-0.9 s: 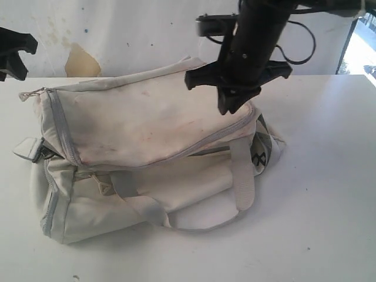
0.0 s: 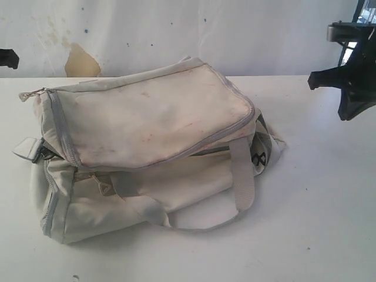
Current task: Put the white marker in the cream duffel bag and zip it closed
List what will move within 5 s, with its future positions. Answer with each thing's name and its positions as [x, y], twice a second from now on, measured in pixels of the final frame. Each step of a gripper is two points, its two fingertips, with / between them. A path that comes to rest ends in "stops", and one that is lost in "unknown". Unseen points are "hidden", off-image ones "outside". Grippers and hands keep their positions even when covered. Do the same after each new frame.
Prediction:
robot's right gripper: [341, 118]/[341, 118] [372, 113]/[372, 113] outside outside outside outside outside outside outside outside outside

